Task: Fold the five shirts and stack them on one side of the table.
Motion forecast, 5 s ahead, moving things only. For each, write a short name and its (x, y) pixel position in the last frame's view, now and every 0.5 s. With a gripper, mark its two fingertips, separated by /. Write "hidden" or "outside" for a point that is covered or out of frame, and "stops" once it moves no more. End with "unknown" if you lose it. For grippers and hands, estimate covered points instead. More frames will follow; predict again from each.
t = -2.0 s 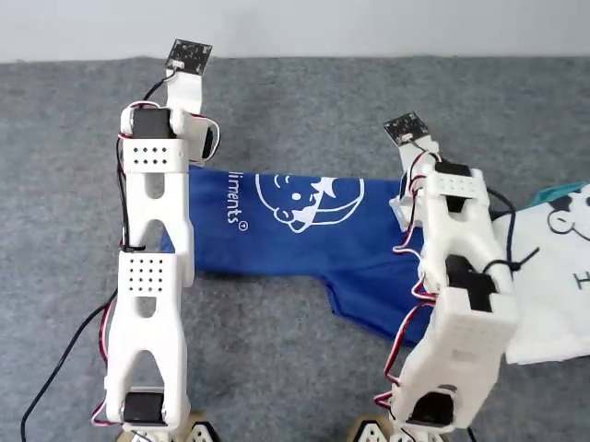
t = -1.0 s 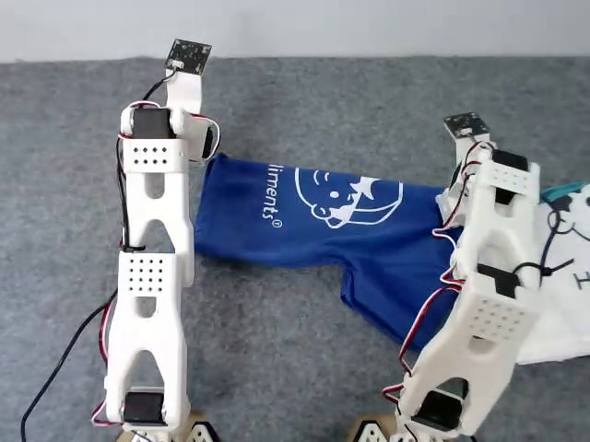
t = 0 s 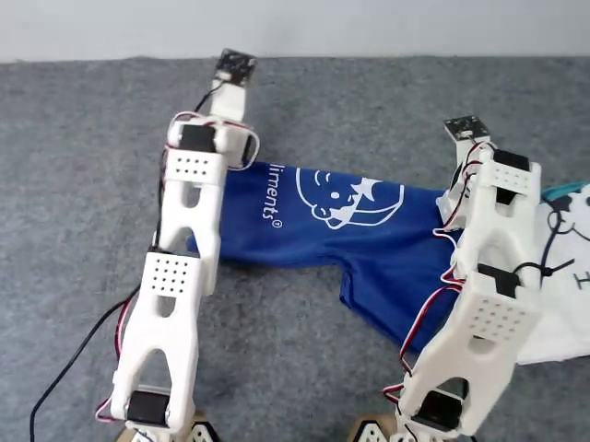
left gripper: (214, 176)/(221, 178) (210, 177)/(218, 179) (201, 186)/(208, 188) (166, 183)/(173, 184) (206, 178)/(213, 180) (196, 226)/(211, 232) (188, 247)/(206, 255) (189, 248)/(207, 254) (193, 245)/(205, 247) (184, 242)/(225, 253) (192, 242)/(225, 251)
right gripper: (454, 220)/(461, 219) (453, 220)/(460, 219) (453, 220)/(460, 219) (453, 220)/(460, 219) (454, 219)/(461, 218) (456, 254)/(464, 252) (457, 284)/(465, 281) (456, 296)/(464, 293) stops

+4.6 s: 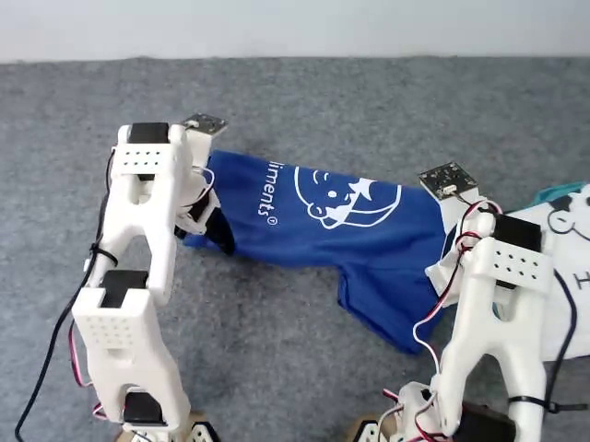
blue T-shirt with white bear print: (347, 239) (342, 238) (338, 238) (333, 237) (317, 247) (311, 249) (307, 249) (304, 249) (304, 252) (306, 255) (307, 256)
left gripper: (182, 242)/(230, 255) (195, 242)/(224, 250) (208, 241)/(217, 244) (203, 239)/(211, 240) (182, 267)/(190, 269) (190, 282)/(198, 285) (190, 279)/(200, 281) (145, 278)/(174, 277) (111, 277)/(151, 274) (91, 275)/(133, 269) (106, 267)/(151, 261)
right gripper: (456, 298)/(464, 295) (455, 300)/(463, 297) (454, 302)/(462, 298) (438, 350)/(445, 346) (435, 354)/(442, 350) (408, 325)/(416, 321) (405, 324)/(413, 319) (407, 328)/(416, 323) (414, 332)/(422, 328) (425, 340)/(433, 335) (417, 353)/(425, 349)

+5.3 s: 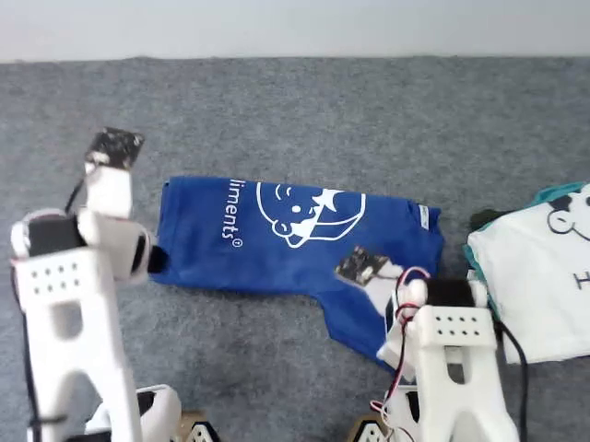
blue T-shirt with white bear print: (307, 256) (307, 256) (306, 254) (304, 251) (302, 247) (301, 246) (301, 245) (300, 242) (299, 238) (299, 239) (304, 248)
left gripper: (118, 272)/(167, 268) (124, 281)/(170, 274) stops
right gripper: (409, 370)/(420, 365) (406, 379)/(429, 367) (409, 366)/(422, 358) (405, 344)/(412, 340) (392, 310)/(399, 307) (387, 300)/(394, 297) (387, 296)/(394, 293) (387, 279)/(394, 277) (386, 262)/(394, 260) (391, 251)/(403, 249) (391, 307)/(417, 298)

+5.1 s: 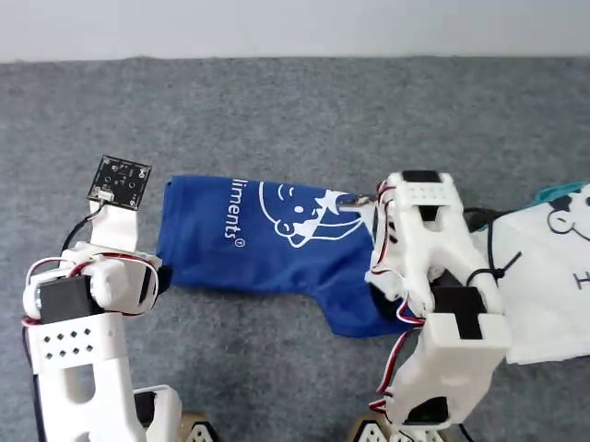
blue T-shirt with white bear print: (305, 250) (306, 252) (304, 248) (300, 242) (296, 235) stops
right gripper: (390, 321)/(419, 310) (385, 352)/(410, 342) (387, 324)/(402, 319) (384, 279)/(393, 276) (375, 233)/(384, 230) (373, 232)/(388, 228) (372, 229)/(389, 224) (349, 241)/(367, 235) (334, 250)/(351, 242) (372, 237)/(390, 232) (383, 250)/(399, 245)

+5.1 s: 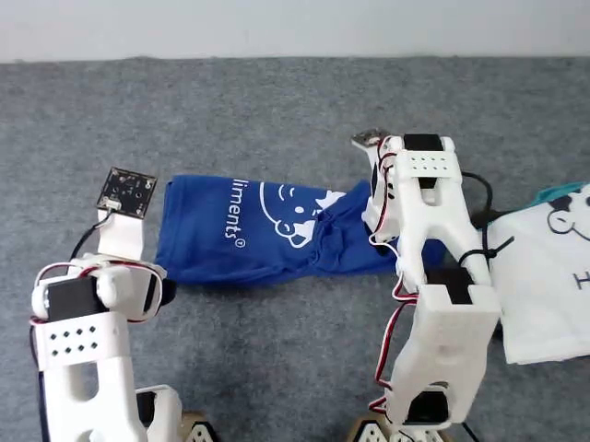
blue T-shirt with white bear print: (296, 234) (296, 234) (296, 234) (296, 234) (296, 234) (297, 235) (300, 239) (304, 243) (309, 249) stops
right gripper: (383, 253)/(399, 249) (394, 242)/(411, 238) (402, 240)/(420, 236) (399, 249)/(416, 245) (398, 254)/(414, 250) (402, 261)/(418, 257) (405, 285)/(421, 281) (411, 301)/(426, 297) (409, 321)/(424, 316) (405, 316)/(421, 311) (388, 300)/(403, 293)

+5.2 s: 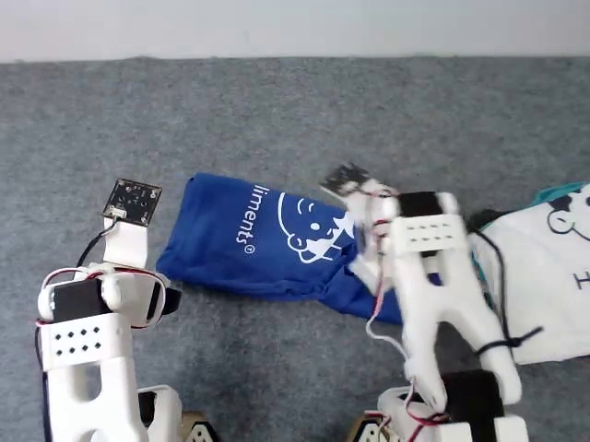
left gripper: (136, 305)/(181, 300) (136, 307)/(181, 302) (137, 309)/(182, 306) (137, 309)/(182, 306) (137, 309)/(182, 306) (137, 309)/(182, 306) (137, 309)/(182, 306) (137, 307)/(181, 303) (132, 293)/(178, 288) (121, 250)/(173, 246) (138, 255)/(191, 256)
right gripper: (382, 293)/(396, 285) (363, 272)/(378, 265) (356, 277)/(371, 270) (339, 302)/(353, 293) (340, 306)/(354, 296) (340, 283)/(354, 273) (345, 272)/(358, 263) (359, 272)/(374, 263) (379, 273)/(394, 265) (395, 278)/(409, 270) (395, 279)/(409, 272)

